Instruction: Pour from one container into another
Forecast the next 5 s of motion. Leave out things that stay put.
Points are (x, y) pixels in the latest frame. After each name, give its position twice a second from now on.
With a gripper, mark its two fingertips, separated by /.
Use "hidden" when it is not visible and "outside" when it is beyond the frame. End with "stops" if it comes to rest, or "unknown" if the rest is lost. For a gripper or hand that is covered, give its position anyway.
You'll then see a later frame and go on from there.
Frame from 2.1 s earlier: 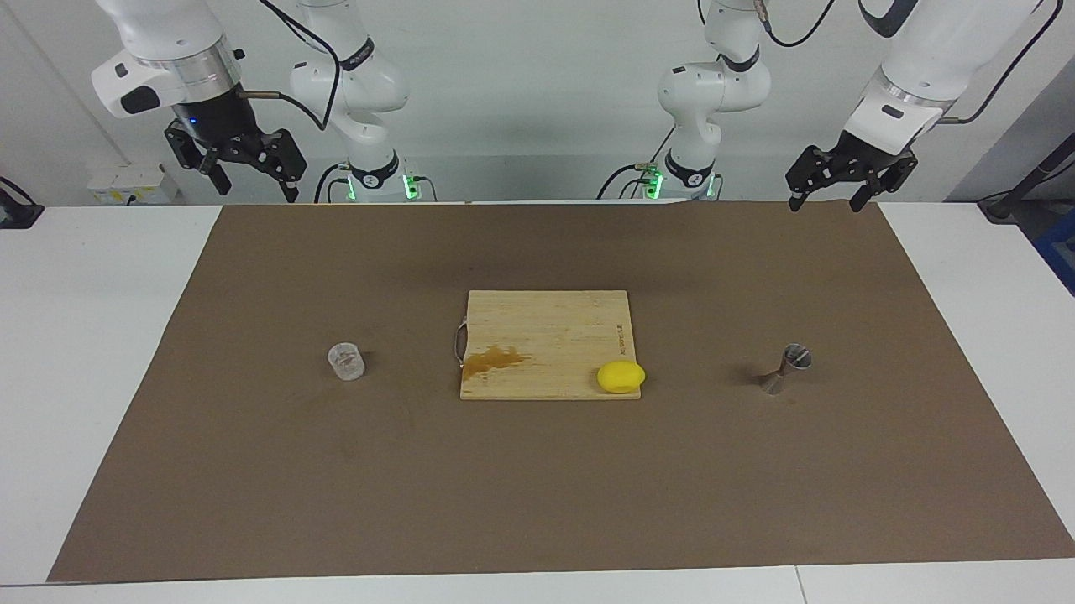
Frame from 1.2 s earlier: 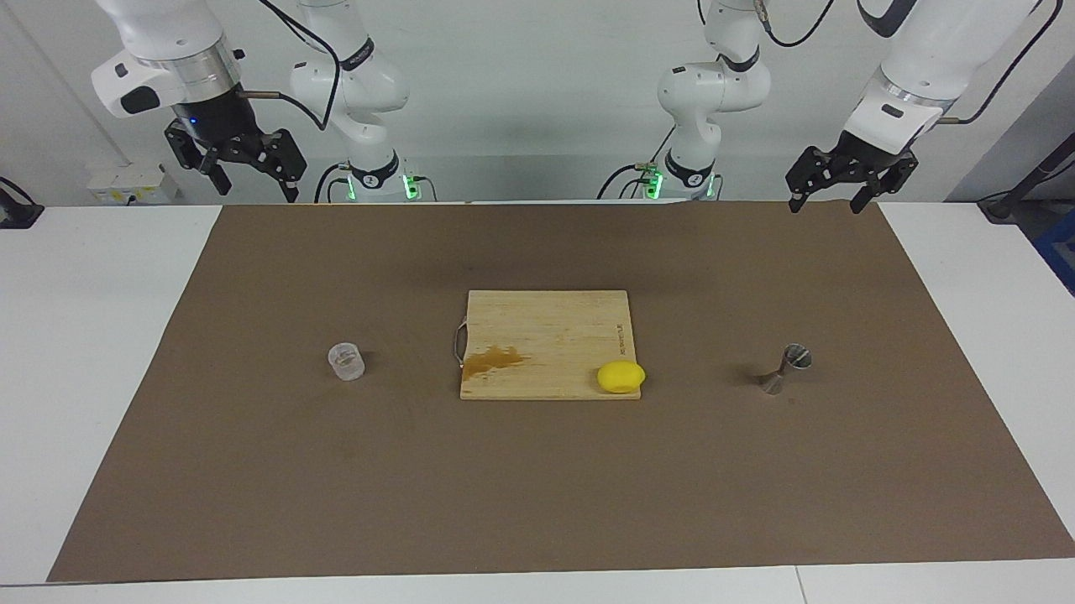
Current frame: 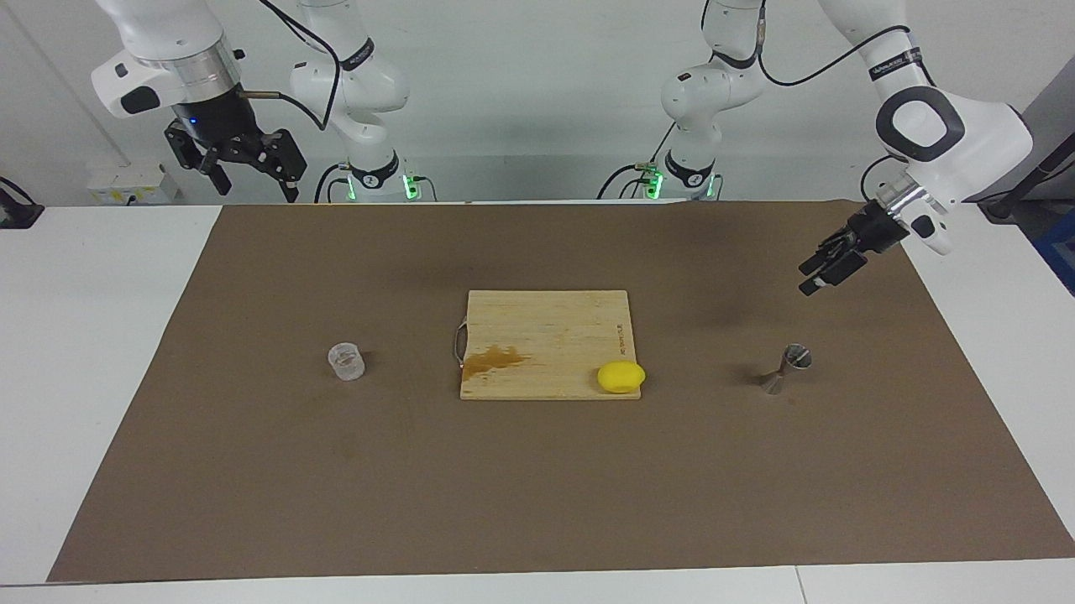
metal jigger: (786, 369) (786, 369) (786, 369) (786, 369) (786, 369) (786, 369) (786, 369) (786, 369) (785, 370) (772, 370) (687, 349)
robot's left gripper: (806, 291)/(803, 273) (827, 315)/(788, 288) (829, 321)/(782, 297) (824, 343)/(778, 322) (830, 361)/(782, 341) (828, 367)/(780, 348) (824, 368)/(783, 352) (823, 368)/(785, 354) (816, 368)/(789, 358) (810, 370)/(782, 358) (745, 355)/(717, 339)
robot's right gripper: (228, 190)/(291, 197) (228, 190)/(291, 197) (236, 189)/(299, 195) (241, 208)/(303, 214) (249, 212)/(310, 218) stops

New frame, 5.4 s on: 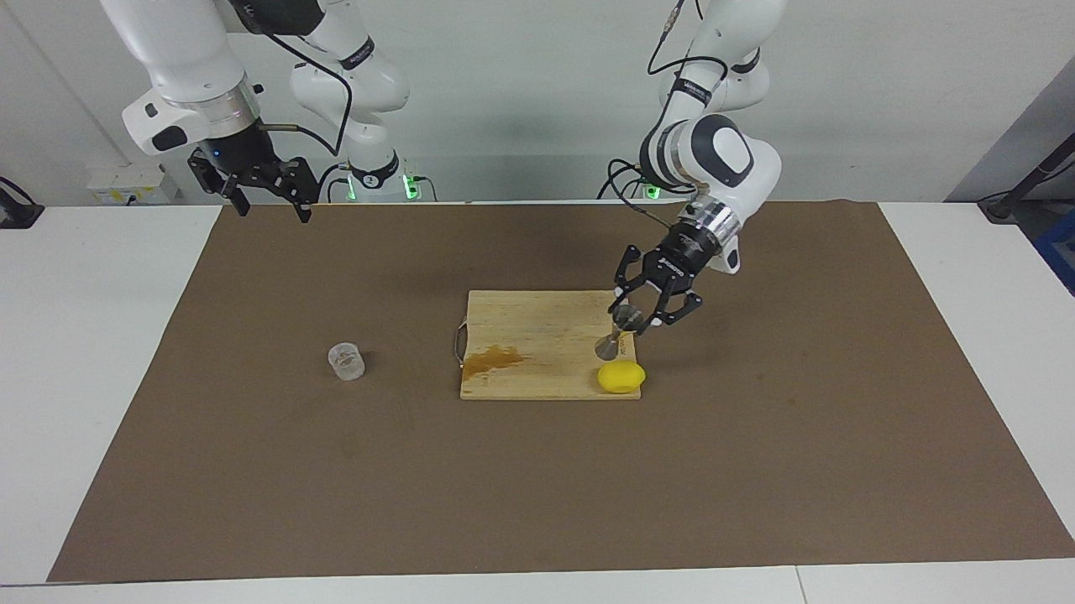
metal jigger: (618, 332) (551, 334) (523, 343) (514, 341) (508, 335) stops
robot's left gripper: (639, 334)/(614, 314) (560, 338)/(541, 316) (526, 350)/(512, 328) (516, 347)/(503, 325) (510, 344)/(498, 322) (507, 341)/(496, 319) (524, 350)/(503, 310) (522, 339)/(502, 300) (531, 313)/(509, 275) (622, 345)/(600, 317) (687, 365)/(690, 346)
robot's right gripper: (247, 210)/(305, 217) (256, 214)/(300, 234) (279, 242)/(287, 280) (296, 294)/(289, 337) (314, 333)/(305, 376) (331, 343)/(323, 384) (351, 340)/(343, 380) stops

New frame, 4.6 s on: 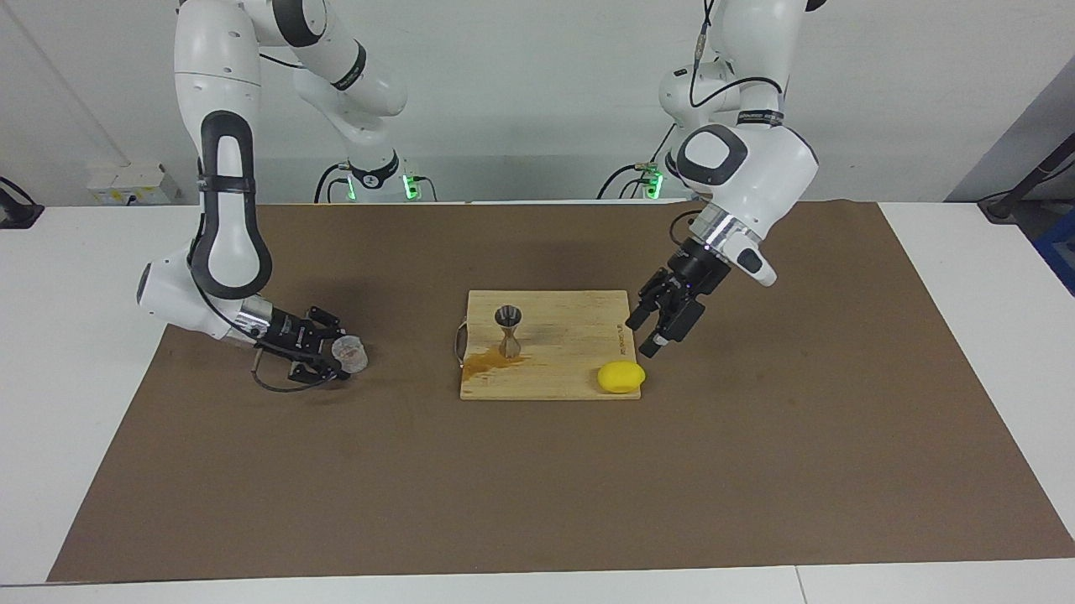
small clear glass: (349, 354) (349, 354) (363, 346) (419, 323) (474, 309) stops
robot's left gripper: (646, 352)/(629, 328) (700, 365)/(709, 346) (748, 345)/(775, 325) (785, 293)/(833, 285) (792, 249)/(846, 248) (796, 242)/(850, 242) (806, 229)/(863, 230) (815, 211)/(873, 212) (813, 211)/(870, 212) stops
robot's right gripper: (354, 345)/(348, 376) (357, 345)/(352, 375) (374, 340)/(371, 362) (429, 318)/(428, 341) (473, 305)/(473, 329) (478, 308)/(481, 330) stops

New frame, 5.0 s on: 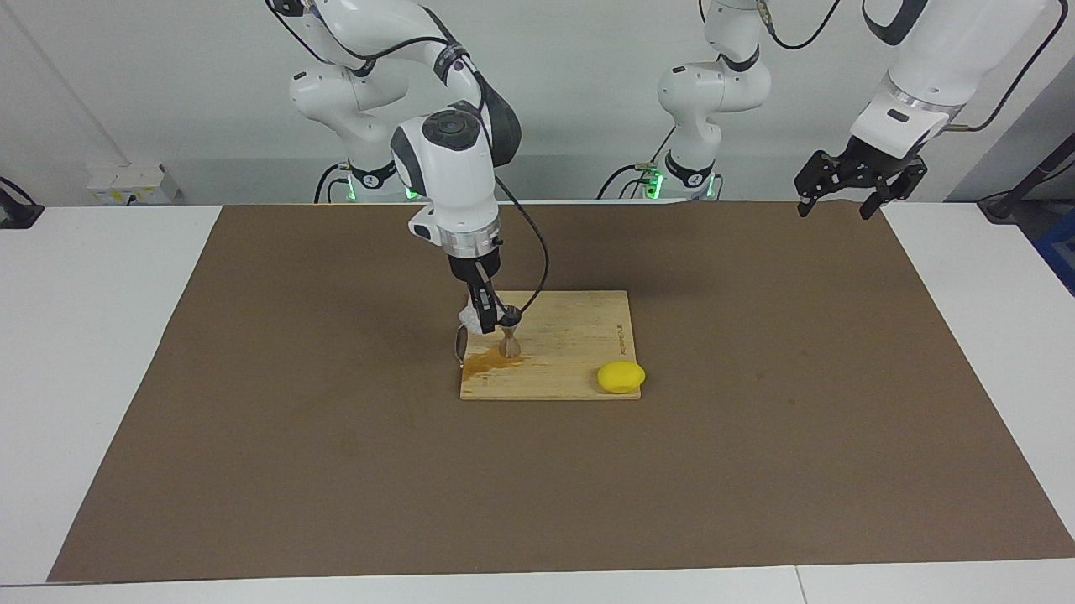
small clear glass: (475, 315) (481, 313) (435, 329) (383, 343) (352, 351) (343, 354) stops
robot's right gripper: (483, 311)/(488, 331) (483, 311)/(485, 332) (447, 325)/(442, 349) (391, 339)/(383, 362) (360, 348)/(353, 370) (355, 349)/(348, 372) (349, 337)/(337, 377) (345, 318)/(346, 355) (330, 320)/(369, 334) (250, 284)/(305, 289) (209, 226)/(271, 233)

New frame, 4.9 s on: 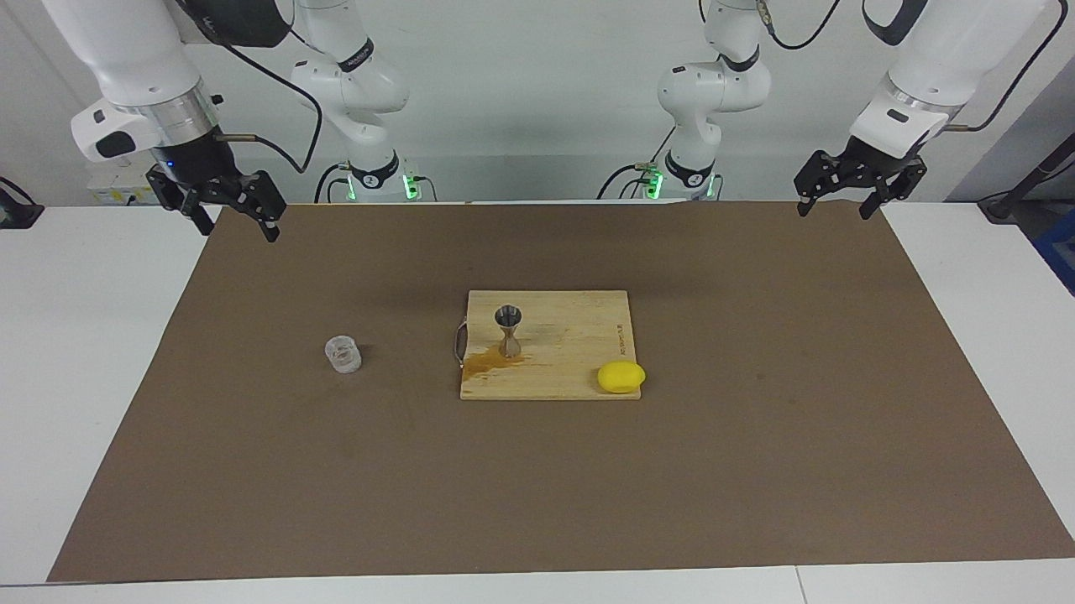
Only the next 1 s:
robot's right gripper: (211, 231)/(272, 237) (222, 217)/(283, 221) (227, 212)/(288, 216)

